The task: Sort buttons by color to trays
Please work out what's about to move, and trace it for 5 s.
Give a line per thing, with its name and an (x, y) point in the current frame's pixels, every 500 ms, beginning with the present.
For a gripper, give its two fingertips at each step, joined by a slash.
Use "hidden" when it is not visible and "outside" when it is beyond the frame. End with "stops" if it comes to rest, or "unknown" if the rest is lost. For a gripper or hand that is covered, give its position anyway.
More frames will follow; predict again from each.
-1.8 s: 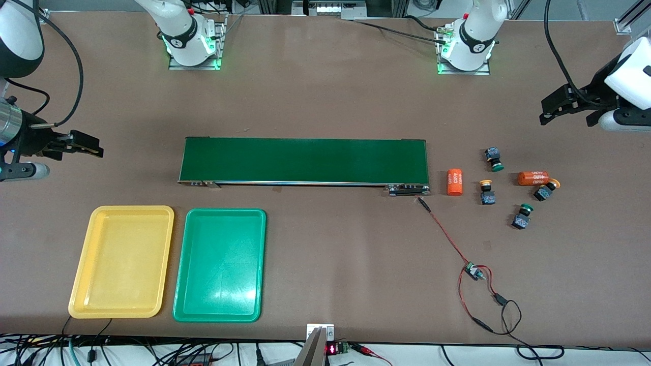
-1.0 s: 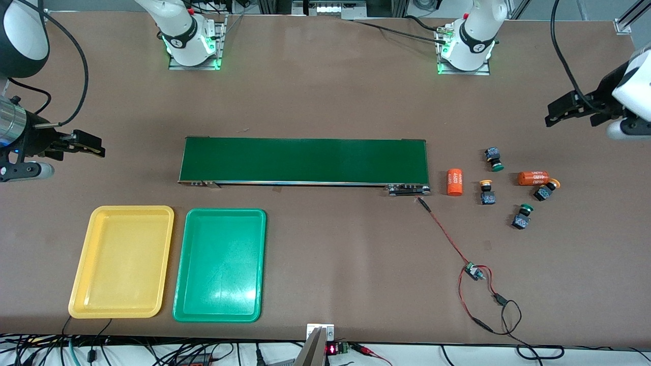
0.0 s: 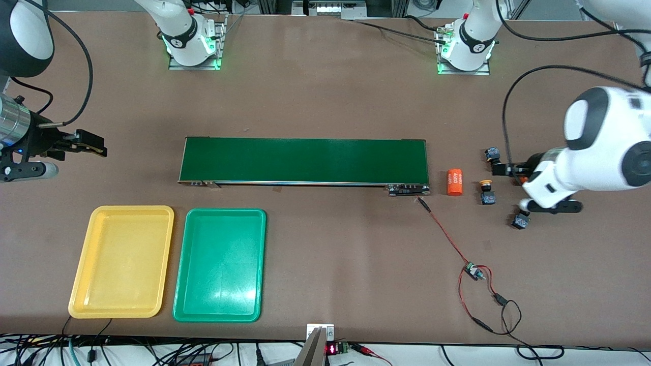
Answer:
orange cylinder: (455, 182) (455, 182) (455, 182) (455, 182) (455, 182) (457, 182) (465, 181) (456, 180) (445, 175) (426, 157) (414, 156)
robot's left gripper: (494, 171)/(525, 172) (465, 172)/(493, 173) (456, 175)/(483, 177) (446, 182)/(471, 184) (444, 183)/(466, 185) (449, 184)/(462, 184) (457, 182)/(471, 183) (463, 181)/(476, 188) (442, 164)/(451, 177) (420, 148)/(427, 161) (413, 146)/(416, 160)

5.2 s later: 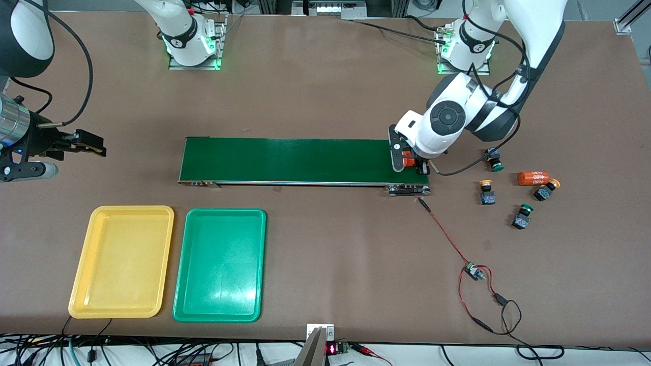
orange cylinder: (412, 159) (402, 159) (401, 157) (396, 158) (390, 157) (384, 157) (378, 157) (371, 157) (365, 157) (359, 157) (352, 156)
robot's left gripper: (413, 152)/(415, 166) (404, 152)/(406, 166) (404, 148)/(407, 169) (415, 143)/(421, 171) (454, 161)/(467, 188) (460, 168)/(483, 187) (467, 179)/(497, 188) (484, 182)/(516, 190) (486, 191)/(512, 195) (480, 196)/(505, 199) (476, 194)/(500, 197)

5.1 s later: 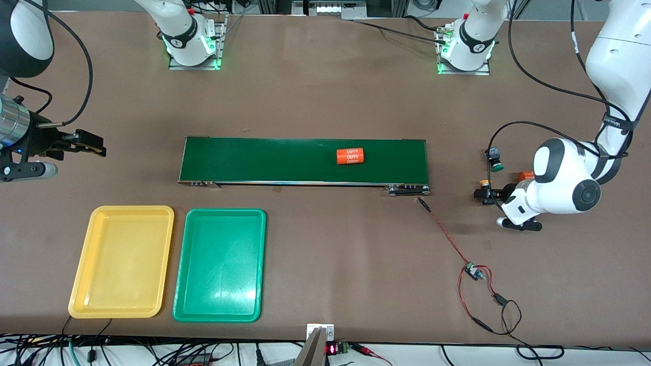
orange cylinder: (350, 156) (345, 156) (339, 156) (332, 156) (327, 156) (321, 156) (314, 156) (308, 156) (302, 156) (297, 156) (291, 156)
yellow push button: (487, 192) (487, 192) (481, 186) (476, 180) hidden hidden hidden hidden (397, 160) (392, 160) (386, 159)
robot's left gripper: (476, 195)/(500, 198) (475, 194)/(496, 196) (478, 194)/(488, 196) (470, 183)/(482, 186) (436, 163)/(448, 167) (407, 155)/(418, 159) (393, 153)/(404, 157) (395, 160)/(406, 164) (394, 160)/(419, 168) (422, 170)/(451, 177) (453, 181)/(482, 184)

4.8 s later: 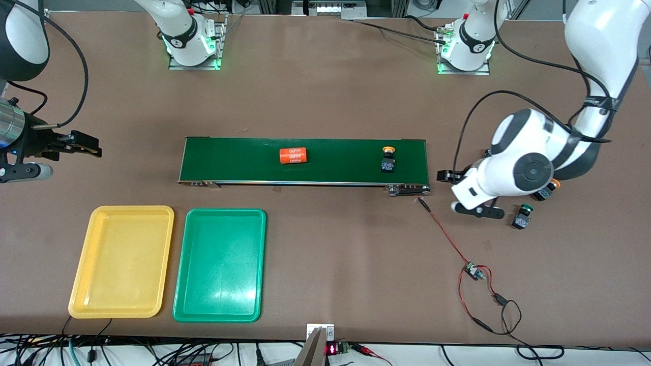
orange cylinder: (293, 156) (287, 156) (282, 156) (277, 156) (271, 156) (265, 155) (259, 155) (253, 155) (247, 155) (241, 155) (235, 155)
yellow push button: (388, 160) (383, 159) (377, 159) (371, 159) (366, 159) (360, 159) (354, 159) (348, 159) (342, 159) (336, 159) (330, 159)
robot's left gripper: (443, 179)/(473, 183) (471, 184)/(499, 185) (491, 179)/(517, 179) (490, 169)/(515, 168) (491, 161)/(516, 160) (482, 158)/(506, 157) (481, 155)/(504, 155) (482, 155)/(500, 155) (486, 155)/(496, 155) (484, 158)/(495, 159) (456, 156)/(467, 159)
robot's right gripper: (60, 157)/(99, 154) (60, 157)/(99, 154) (60, 157)/(98, 154) (58, 155)/(96, 151) (52, 154)/(90, 149) (55, 121)/(94, 117) (81, 97)/(116, 95) (123, 107)/(155, 107) (158, 116)/(190, 117) (194, 128)/(224, 129) (203, 138)/(232, 140)

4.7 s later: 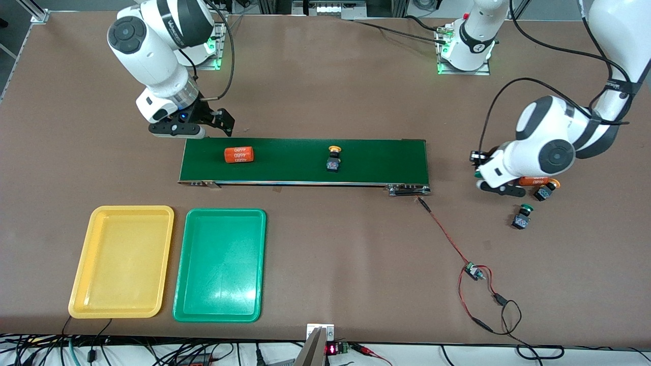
orange cylinder: (239, 155) (233, 155) (226, 155) (219, 155) (212, 155) (206, 154) (201, 154) (194, 154) (187, 154) (180, 154) (163, 160)
yellow push button: (334, 159) (327, 159) (321, 158) (314, 158) (308, 158) (302, 158) (295, 158) (289, 158) (284, 158) (279, 158) (275, 161)
green push button: (479, 165) hidden hidden hidden hidden hidden (392, 164) (385, 164) (379, 163) (373, 163) (367, 163)
robot's left gripper: (474, 159)/(485, 161) (437, 150)/(449, 154) (403, 143)/(414, 147) (393, 152)/(404, 155) (399, 158)/(411, 161) (393, 155)/(421, 161) (432, 171)/(463, 173) (467, 188)/(496, 191) (489, 199)/(516, 208) (497, 208)/(522, 220) (508, 211)/(533, 222)
robot's right gripper: (199, 133)/(228, 134) (205, 139)/(233, 142) (206, 141)/(236, 143) (209, 142)/(239, 142) (234, 148)/(263, 147) (261, 156)/(289, 154) (260, 164)/(287, 165) (252, 159)/(280, 162) (257, 157)/(285, 162) (259, 161)/(286, 166) (262, 166)/(280, 169)

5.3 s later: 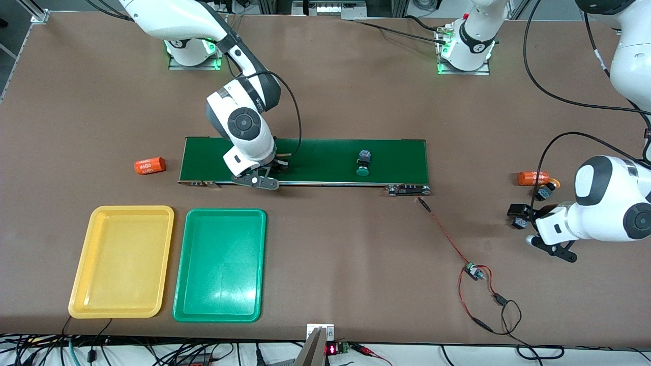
yellow push button: (273, 163) (260, 167) (175, 173) (121, 198) (106, 218) (110, 223) (116, 224) stops
green push button: (363, 163) (357, 163) (350, 163) (345, 163) (338, 163) (333, 162) (327, 162) (321, 162) (316, 162) (310, 162) (304, 162)
green push button: (523, 217) (523, 217) (523, 217) (523, 217) (523, 217) (524, 216) (524, 216) (515, 208) (496, 193) (467, 184) (437, 175)
robot's left gripper: (510, 213)/(536, 224) (518, 215)/(544, 227) (530, 219)/(556, 232) (519, 218)/(544, 231) (512, 217)/(535, 230) (512, 221)/(534, 233) (516, 225)/(525, 230) (514, 218)/(524, 224) (487, 202)/(498, 207) (459, 193)/(470, 196) (429, 184)/(441, 187)
robot's right gripper: (264, 169)/(276, 171) (253, 172)/(266, 175) (175, 189)/(189, 188) (108, 209)/(123, 207) (102, 234)/(117, 232) (109, 236)/(122, 234) (105, 236)/(130, 232) (112, 220)/(139, 215) (118, 193)/(145, 192) (140, 169)/(169, 172) (160, 167)/(189, 169)

